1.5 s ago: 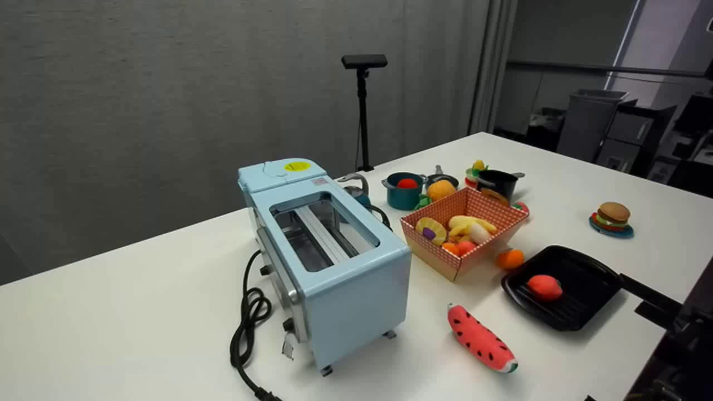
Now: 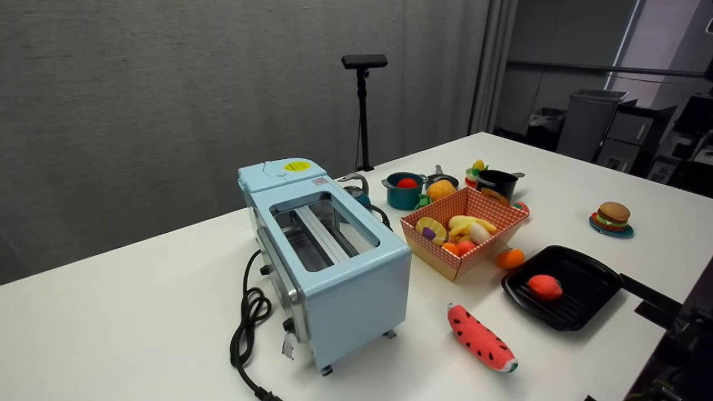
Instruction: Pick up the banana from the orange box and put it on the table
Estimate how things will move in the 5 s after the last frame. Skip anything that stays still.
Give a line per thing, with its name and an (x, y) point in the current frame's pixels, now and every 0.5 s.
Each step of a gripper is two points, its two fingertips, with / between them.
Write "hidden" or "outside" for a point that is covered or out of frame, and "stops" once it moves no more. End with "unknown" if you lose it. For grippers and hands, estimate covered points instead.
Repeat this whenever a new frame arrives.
gripper: outside/(683, 157) outside/(683, 157) outside/(683, 157) outside/(682, 158) (699, 139)/(667, 150) (673, 131)/(643, 142) (628, 109)/(597, 120) (574, 102)/(542, 114) (543, 101)/(512, 116) (525, 105)/(497, 123) (518, 110)/(492, 130)

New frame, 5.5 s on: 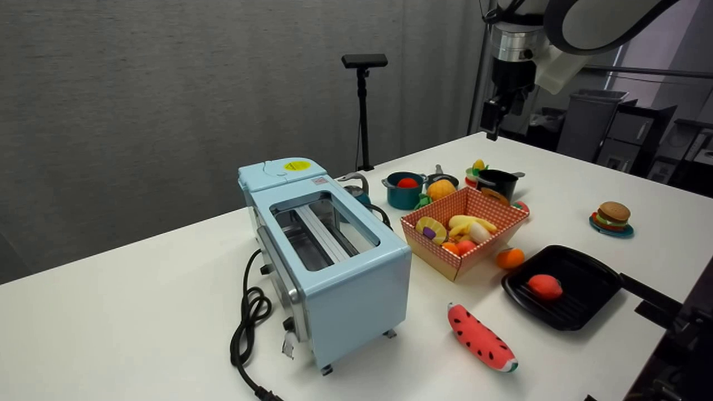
gripper: (515, 114)/(492, 137) (515, 115)/(493, 138) (505, 149)/(490, 171) (508, 171)/(498, 193) (500, 179)/(493, 201) (484, 179)/(476, 200) (477, 182)/(469, 203) (477, 185)/(469, 205) (478, 201)/(470, 222) (475, 207)/(466, 223) (478, 200)/(467, 214)

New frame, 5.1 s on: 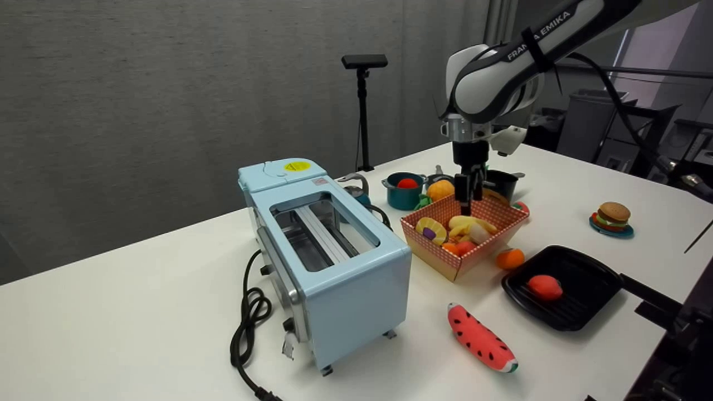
gripper: (478, 200)/(467, 214) (478, 199)/(467, 213) (482, 193)/(470, 206) (480, 194)/(469, 207) (477, 206)/(467, 220) (478, 210)/(469, 224) (480, 214)/(472, 228) (478, 224)/(470, 238) (476, 234)/(472, 241) (473, 235)/(472, 237) (466, 227)/(465, 229)

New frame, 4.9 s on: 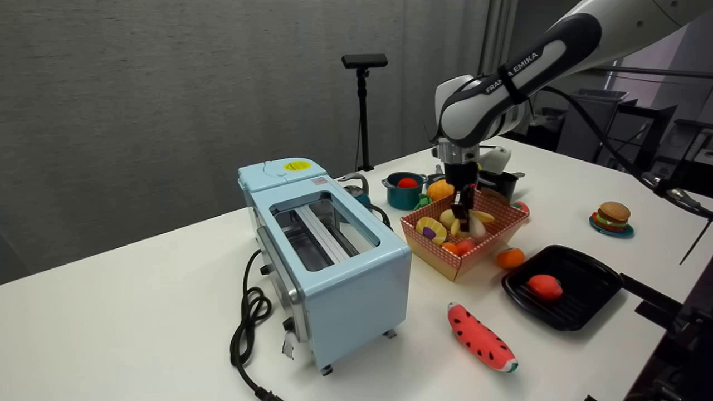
yellow plush peeled banana: (465, 222) (464, 209) (480, 195) (514, 194) (548, 194) (574, 192) (583, 187) (587, 180) (586, 179) (584, 181) (580, 183)
gripper: (467, 228)/(466, 230) (466, 214)/(465, 217) (480, 201)/(479, 203) (512, 198)/(512, 200) (548, 202)/(548, 204) (573, 201)/(573, 203) (581, 195)/(580, 196) (585, 187)/(584, 187) (584, 186)/(582, 186) stops

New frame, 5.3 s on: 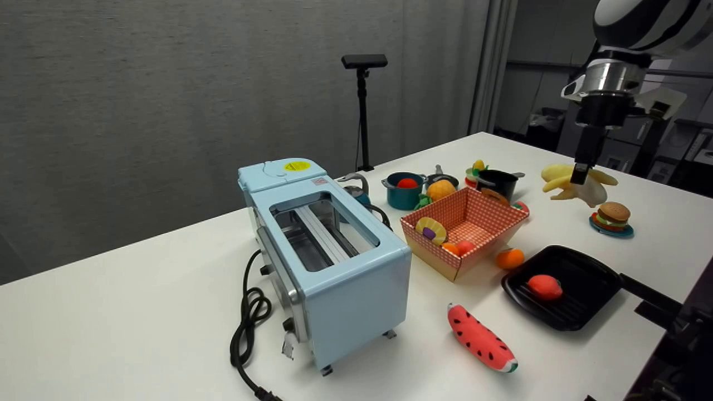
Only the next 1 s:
yellow plush peeled banana: (578, 184) (567, 196) (556, 208)

